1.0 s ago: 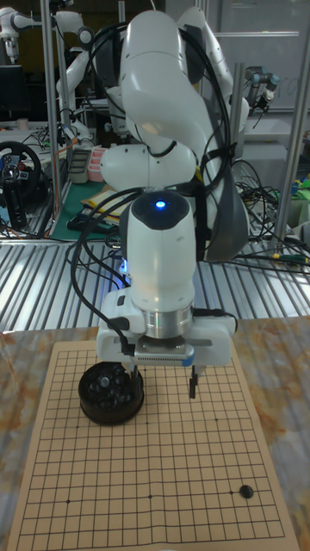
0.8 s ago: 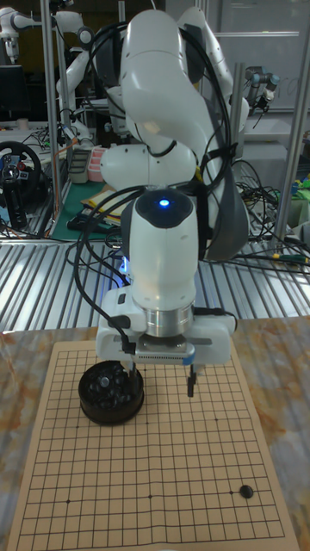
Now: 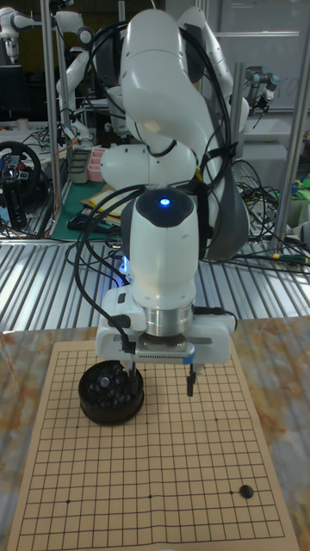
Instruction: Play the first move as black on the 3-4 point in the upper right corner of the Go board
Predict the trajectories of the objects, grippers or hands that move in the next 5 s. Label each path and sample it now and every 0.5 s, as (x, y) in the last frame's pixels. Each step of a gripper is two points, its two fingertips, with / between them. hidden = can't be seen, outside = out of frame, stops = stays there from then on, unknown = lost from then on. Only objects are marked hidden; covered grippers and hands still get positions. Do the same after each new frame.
robot gripper: (134, 393)/(190, 395) (144, 393)/(180, 394) (155, 393)/(168, 394) (158, 393)/(166, 394) (159, 393)/(165, 393) (158, 390)/(164, 390) (153, 377)/(159, 377) (143, 361)/(149, 361) (140, 353)/(146, 353) (140, 348)/(145, 348) (139, 344)/(145, 344)

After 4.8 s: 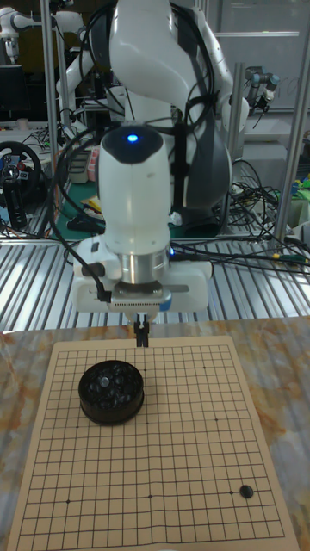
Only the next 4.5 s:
robot gripper: (139, 346)/(145, 346) (139, 342)/(144, 342) (138, 338)/(144, 338) (137, 329)/(143, 329) (134, 316)/(140, 316) (129, 300)/(135, 300) (126, 289)/(133, 289) (125, 281)/(131, 281) (124, 273)/(130, 273) (126, 275)/(132, 275)

